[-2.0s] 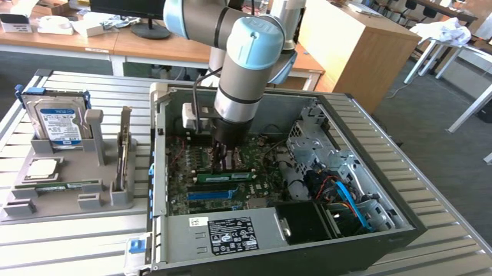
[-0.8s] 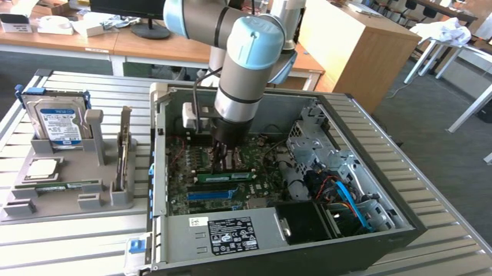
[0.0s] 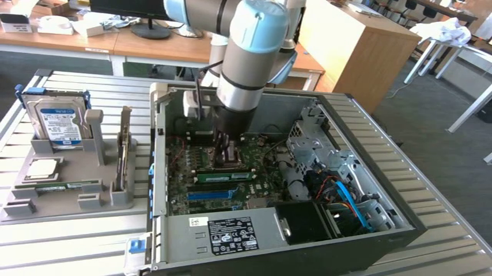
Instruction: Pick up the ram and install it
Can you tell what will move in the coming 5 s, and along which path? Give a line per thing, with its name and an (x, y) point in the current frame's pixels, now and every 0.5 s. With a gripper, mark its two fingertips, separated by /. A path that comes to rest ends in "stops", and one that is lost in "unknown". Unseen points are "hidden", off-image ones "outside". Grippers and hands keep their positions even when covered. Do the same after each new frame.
gripper: (217, 167)/(217, 167) (218, 162)/(218, 162) (219, 157)/(219, 157) (220, 152)/(220, 152) (221, 148)/(221, 148) (222, 143)/(222, 143) (223, 139)/(223, 139) (223, 138)/(223, 139) (224, 138)/(224, 138) (229, 138)/(229, 139) (234, 139)/(234, 139)

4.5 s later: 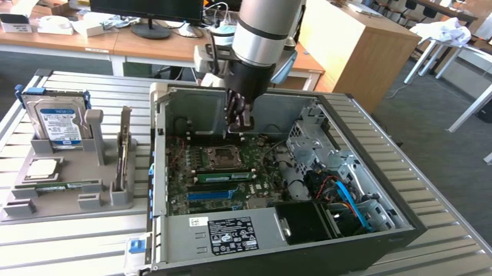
gripper: (229, 138)/(229, 139) (234, 139)/(234, 139) (238, 139)/(238, 139) (242, 139)/(242, 139) stops

